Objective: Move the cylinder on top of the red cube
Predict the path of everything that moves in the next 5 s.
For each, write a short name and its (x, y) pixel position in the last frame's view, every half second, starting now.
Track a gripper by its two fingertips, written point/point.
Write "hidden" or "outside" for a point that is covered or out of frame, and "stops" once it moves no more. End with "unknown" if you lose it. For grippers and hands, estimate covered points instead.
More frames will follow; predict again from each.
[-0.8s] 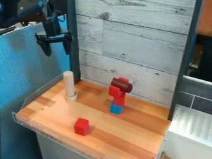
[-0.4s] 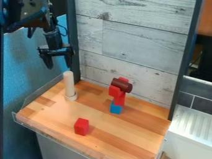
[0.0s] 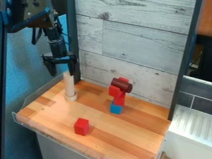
cream wooden cylinder: (69, 85) (69, 85) (69, 85) (70, 85) (71, 84) (70, 82) (48, 72) (42, 72) (61, 87) (73, 96) (79, 99)
black robot gripper: (53, 76)/(72, 76) (56, 77)/(74, 76) (59, 77)/(75, 77) (62, 77)/(76, 76) (63, 75)/(76, 75) (63, 72)/(75, 71) (37, 61)/(50, 59) (29, 60)/(41, 58) (50, 75)/(63, 75) (64, 84)/(77, 86) (71, 87)/(84, 89)

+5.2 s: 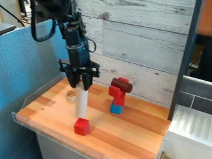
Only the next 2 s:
cream wooden cylinder: (82, 100) (83, 104) (83, 106) (82, 108) (81, 109)
black robot gripper: (74, 88)/(86, 91) (75, 92)/(87, 95) (75, 94)/(88, 96) (72, 96)/(87, 99) (67, 95)/(86, 99)

